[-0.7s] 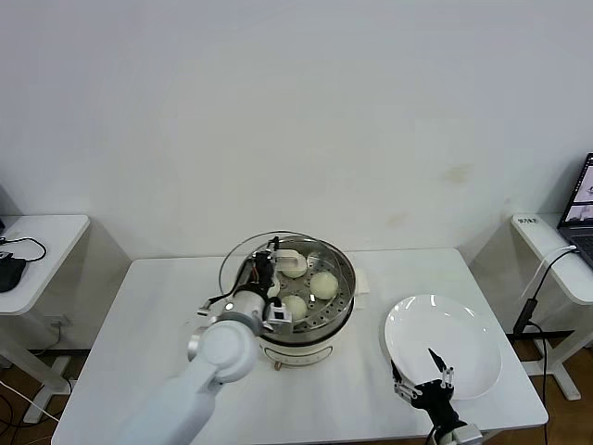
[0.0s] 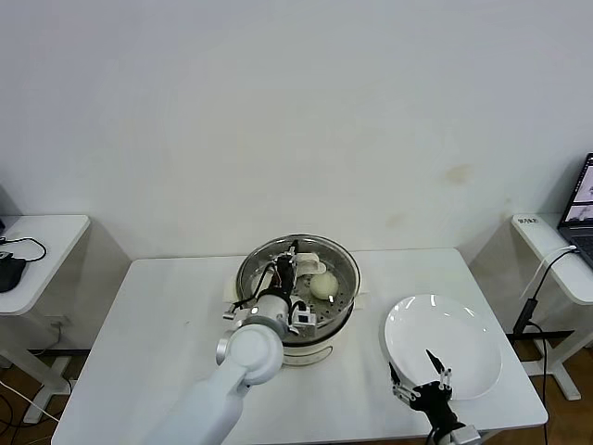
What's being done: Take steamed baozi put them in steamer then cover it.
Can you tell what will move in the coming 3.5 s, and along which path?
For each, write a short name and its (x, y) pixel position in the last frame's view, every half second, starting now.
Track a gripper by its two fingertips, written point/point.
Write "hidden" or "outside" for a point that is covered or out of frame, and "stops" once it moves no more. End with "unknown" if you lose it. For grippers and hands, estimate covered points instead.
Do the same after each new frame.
robot's left gripper: (298, 244)/(298, 247) (295, 246)/(295, 249) (293, 247)/(293, 250) (294, 244)/(295, 253) (293, 244)/(296, 270) (277, 254)/(289, 284) (168, 288)/(215, 304) (136, 355)/(183, 355)
robot's right gripper: (427, 351)/(391, 361) (427, 352)/(391, 362) (426, 352)/(390, 362) (423, 352)/(388, 363) (420, 354)/(385, 365) (422, 355)/(386, 366) (420, 356)/(384, 369) (422, 364)/(386, 376)

